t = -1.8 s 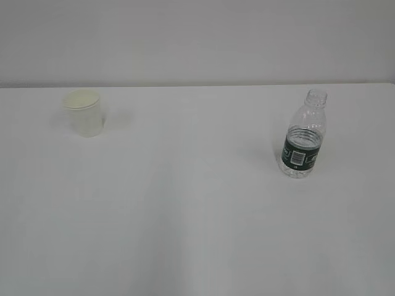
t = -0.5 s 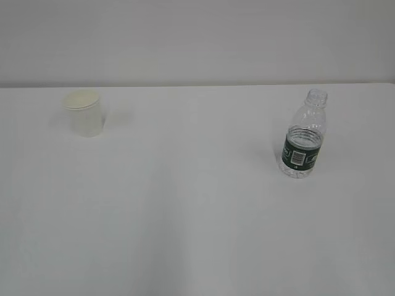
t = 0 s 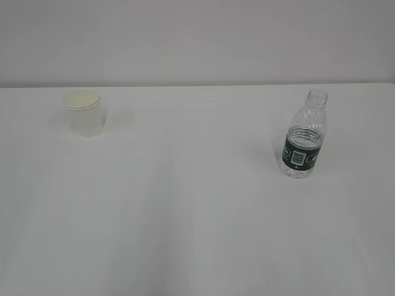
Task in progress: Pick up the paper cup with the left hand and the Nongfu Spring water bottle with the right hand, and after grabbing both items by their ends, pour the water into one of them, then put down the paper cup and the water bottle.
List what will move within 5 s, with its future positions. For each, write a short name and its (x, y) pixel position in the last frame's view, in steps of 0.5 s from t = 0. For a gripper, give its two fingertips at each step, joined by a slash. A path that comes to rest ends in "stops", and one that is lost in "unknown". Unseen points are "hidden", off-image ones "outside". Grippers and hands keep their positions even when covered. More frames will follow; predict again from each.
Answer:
robot's left gripper: outside outside outside outside outside outside/(17, 61) (9, 90)/(33, 87) (21, 111)/(44, 107) (40, 120)/(61, 117) (42, 120)/(63, 117) (45, 124)/(66, 122)
robot's right gripper: outside outside outside outside outside (380, 58)/outside (355, 101)/(389, 97) (331, 133)/(362, 129) (314, 150)/(341, 148) (309, 192)/(345, 191) (301, 178)/(337, 177)

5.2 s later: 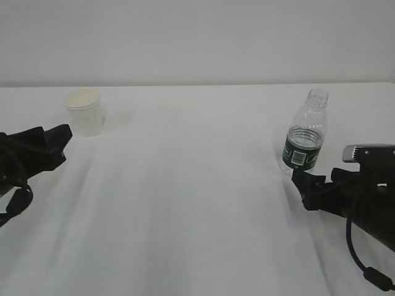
clear water bottle with green label: (304, 136) (304, 136) (302, 135) (301, 134) (301, 134) (302, 133) (302, 133) (304, 133) (311, 129) (320, 122) (322, 120)
robot's left gripper: (49, 132)/(70, 130) (55, 144)/(75, 142) (56, 148)/(76, 146) (56, 147)/(76, 146) (56, 147)/(76, 146) (56, 147)/(76, 146) (56, 147)/(76, 146) (58, 148)/(78, 146) (61, 148)/(81, 147) (61, 148)/(81, 147) (51, 145)/(80, 143)
robot's right gripper: (294, 176)/(328, 175) (285, 163)/(318, 161) (279, 155)/(310, 154) (276, 147)/(305, 145) (276, 144)/(304, 143) (278, 145)/(299, 143) (279, 145)/(298, 143) (282, 149)/(302, 144) (287, 144)/(308, 138) (296, 138)/(318, 130) (298, 136)/(321, 127)

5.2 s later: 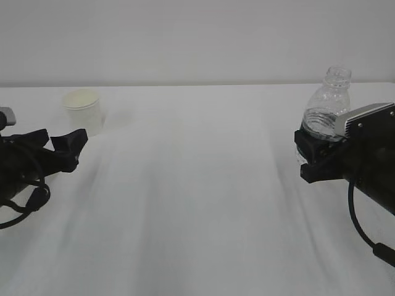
robot's left gripper: (52, 135)/(84, 134) (63, 137)/(95, 136) (74, 136)/(103, 135) (71, 129)/(99, 128) (81, 126)/(107, 125) (81, 118)/(106, 117) (79, 110)/(106, 111) (80, 100)/(107, 101) (83, 114)/(109, 115) (84, 113)/(109, 115) (85, 108)/(109, 109)

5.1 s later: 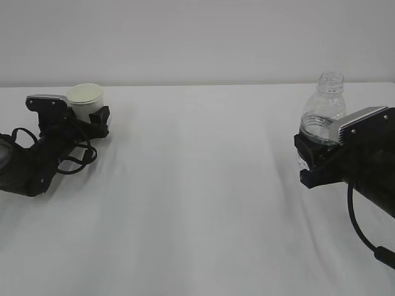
white paper cup: (88, 107) (91, 107) (99, 106) (109, 102) (142, 125) (197, 141) (226, 153) (235, 162) (241, 162) (254, 161) (264, 161)
clear water bottle with green label: (320, 124) (322, 124) (325, 123) (328, 121) (329, 121) (330, 120) (338, 114) (344, 111) (345, 115) (343, 120) (340, 125)
robot's left gripper: (85, 108)/(109, 109) (88, 108)/(108, 109) (89, 107)/(109, 109) (93, 90)/(113, 96) (146, 124)/(158, 135) (209, 138)/(220, 155) (227, 150)/(239, 168) (236, 160)/(249, 178) (239, 160)/(252, 178) (264, 155)/(277, 174) (264, 158)/(277, 178)
robot's right gripper: (297, 140)/(320, 130) (298, 139)/(320, 130) (302, 138)/(325, 129) (305, 137)/(328, 128) (305, 137)/(328, 128) (305, 141)/(328, 132) (316, 129)/(340, 120) (323, 132)/(346, 119) (327, 136)/(349, 118) (329, 144)/(348, 123) (330, 145)/(347, 122)

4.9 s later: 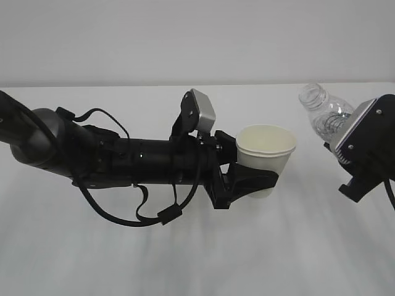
white paper cup: (264, 160) (263, 163) (263, 163) (267, 164) (276, 170) (278, 169) (277, 167) (277, 168) (277, 170) stops
clear water bottle with green label: (341, 125) (339, 125) (338, 122) (338, 121) (338, 122) (339, 118) (339, 116) (339, 116) (339, 117) (339, 115) (339, 112)
robot's left gripper: (265, 156)/(277, 177) (263, 159)/(275, 180) (263, 160)/(275, 180) (264, 159)/(277, 179) (279, 171)/(292, 193) (276, 164)/(291, 184) (275, 165)/(289, 184) (275, 165)/(289, 185) (275, 166)/(289, 186) stops
robot's right gripper: (330, 145)/(347, 122) (331, 142)/(346, 118) (332, 134)/(346, 109) (333, 133)/(345, 107) (334, 133)/(344, 106) (335, 127)/(344, 100) (339, 121)/(348, 94) (340, 121)/(347, 94) (340, 120)/(347, 94) (342, 117)/(348, 91) (342, 114)/(349, 87)

